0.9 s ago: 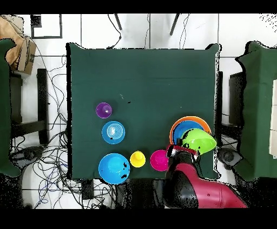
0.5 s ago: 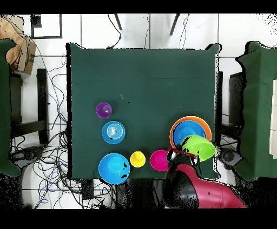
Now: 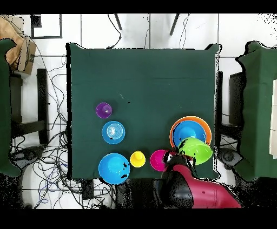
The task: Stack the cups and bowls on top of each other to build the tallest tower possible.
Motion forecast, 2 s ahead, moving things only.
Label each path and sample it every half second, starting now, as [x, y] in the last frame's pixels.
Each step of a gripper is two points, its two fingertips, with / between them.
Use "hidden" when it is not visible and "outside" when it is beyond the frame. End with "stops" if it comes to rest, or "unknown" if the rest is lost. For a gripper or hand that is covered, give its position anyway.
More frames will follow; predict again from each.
green bowl: [196, 151] [194, 155] [194, 156] [198, 154] [202, 150]
gripper: [178, 148]/[178, 148] [176, 152]/[176, 152] [176, 153]/[176, 153] [180, 150]/[180, 150] [188, 144]/[188, 144]

